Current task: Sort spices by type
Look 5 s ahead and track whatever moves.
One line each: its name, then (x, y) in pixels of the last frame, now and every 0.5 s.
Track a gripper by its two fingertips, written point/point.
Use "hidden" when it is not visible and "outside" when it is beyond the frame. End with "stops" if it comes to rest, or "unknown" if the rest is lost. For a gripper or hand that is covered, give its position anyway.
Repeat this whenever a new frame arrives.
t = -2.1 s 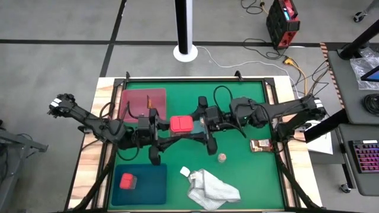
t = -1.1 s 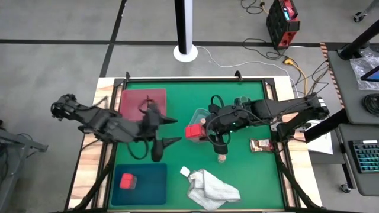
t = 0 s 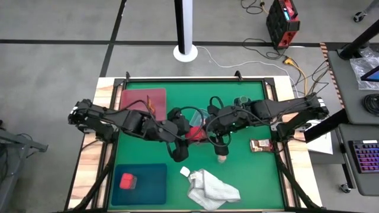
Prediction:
red-lidded spice container: (195, 134) (169, 144) (151, 168) (149, 178) hidden hidden hidden (148, 184) hidden (148, 184) (148, 184)
robot's left gripper: (195, 130)/(197, 140) (168, 137)/(173, 144) (142, 172)/(150, 175) (139, 180)/(148, 181) (141, 182)/(149, 184) (140, 183)/(152, 186) (141, 188)/(154, 193) (151, 197)/(162, 206) (167, 153)/(173, 163) (157, 126)/(162, 136) (156, 125)/(160, 134)
robot's right gripper: (200, 139)/(199, 132) (200, 140)/(199, 124) (198, 133)/(197, 119) (197, 133)/(197, 119) (197, 132)/(197, 119) (197, 132)/(197, 119) (197, 133)/(197, 118) (203, 132)/(204, 119) (228, 133)/(232, 124) (226, 148)/(234, 139) (221, 156)/(231, 150)

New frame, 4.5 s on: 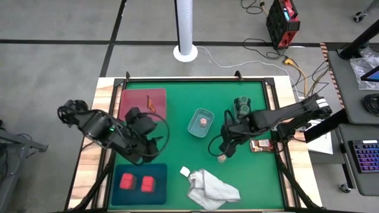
robot's left gripper: (157, 126)/(162, 136) (156, 125)/(160, 134) (147, 111)/(153, 120) (144, 106)/(150, 115) (143, 105)/(148, 114) (139, 102)/(145, 110) (137, 101)/(143, 109) (137, 100)/(143, 109) (137, 101)/(143, 109) (137, 101)/(143, 109) (141, 103)/(147, 112)
robot's right gripper: (226, 148)/(234, 139) (221, 156)/(231, 150) (217, 162)/(226, 157) (219, 160)/(224, 157) (206, 135)/(211, 131) (197, 124)/(202, 121) (197, 129)/(202, 125) (198, 131)/(203, 127) (198, 133)/(203, 127) (198, 132)/(206, 125) (201, 124)/(209, 118)

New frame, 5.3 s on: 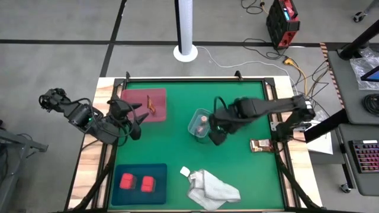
orange-brown spice packet: (262, 145) (262, 145) (262, 145) (262, 145) hidden (209, 135) (198, 142) (195, 141) (194, 140) stops
robot's left gripper: (142, 105)/(148, 113) (141, 101)/(147, 109) (140, 100)/(147, 108) (141, 100)/(147, 107) (146, 101)/(152, 108) (172, 117)/(170, 130) (182, 120)/(181, 132) (183, 125)/(181, 136) (177, 130)/(173, 141) (187, 132)/(184, 145) (187, 131)/(187, 132)
robot's right gripper: (219, 134)/(226, 128) (241, 147)/(250, 143) (250, 145)/(258, 143) (252, 146)/(253, 146) (214, 133)/(214, 132) (221, 147)/(220, 146) (212, 149)/(211, 148) (207, 142)/(206, 141) (210, 144)/(209, 143) (206, 142)/(205, 142) (204, 143)/(203, 142)

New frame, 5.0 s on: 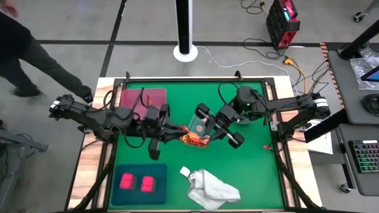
orange-brown spice packet: (192, 138) (184, 128) (153, 97) (146, 99) (140, 102) (136, 106) (137, 111) (138, 111) (138, 111) (138, 111) (141, 112)
robot's left gripper: (187, 131)/(187, 132) (174, 122)/(174, 122) (151, 91)/(151, 91) (132, 95)/(132, 95) (130, 86)/(130, 86) (136, 99)/(136, 99) (137, 101)/(137, 101) (136, 104)/(136, 104) (135, 103)/(137, 103) (130, 103)/(135, 104) (130, 96)/(135, 97)
robot's right gripper: (204, 143)/(203, 142) (198, 132)/(195, 128) (192, 121)/(188, 114) (193, 120)/(190, 114) (193, 119)/(191, 115) (193, 119)/(191, 115) (193, 119)/(191, 116) (192, 119)/(191, 115) (191, 116)/(190, 111) stops

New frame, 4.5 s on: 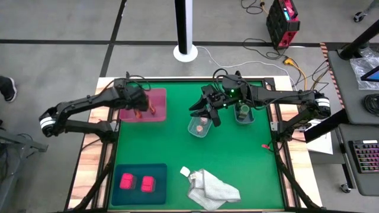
orange-brown spice packet: (138, 111) (141, 112) (145, 112) stops
orange-brown spice packet: (150, 105) (154, 106) (157, 106) stops
robot's left gripper: (130, 103)/(135, 104) (130, 96)/(135, 97) (131, 99)/(136, 100) (142, 101)/(146, 104) (140, 111)/(144, 116) (148, 118)/(149, 124) (140, 99)/(142, 104) (135, 99)/(137, 103) (139, 101)/(142, 104) stops
robot's right gripper: (190, 114)/(189, 110) (190, 114)/(189, 109) (191, 118)/(190, 114) (190, 120)/(190, 118) (192, 124)/(191, 121) (202, 121)/(201, 116) (215, 118)/(215, 114) (228, 111)/(228, 109) (239, 117)/(240, 113) (247, 111)/(248, 107) (241, 113)/(241, 111)

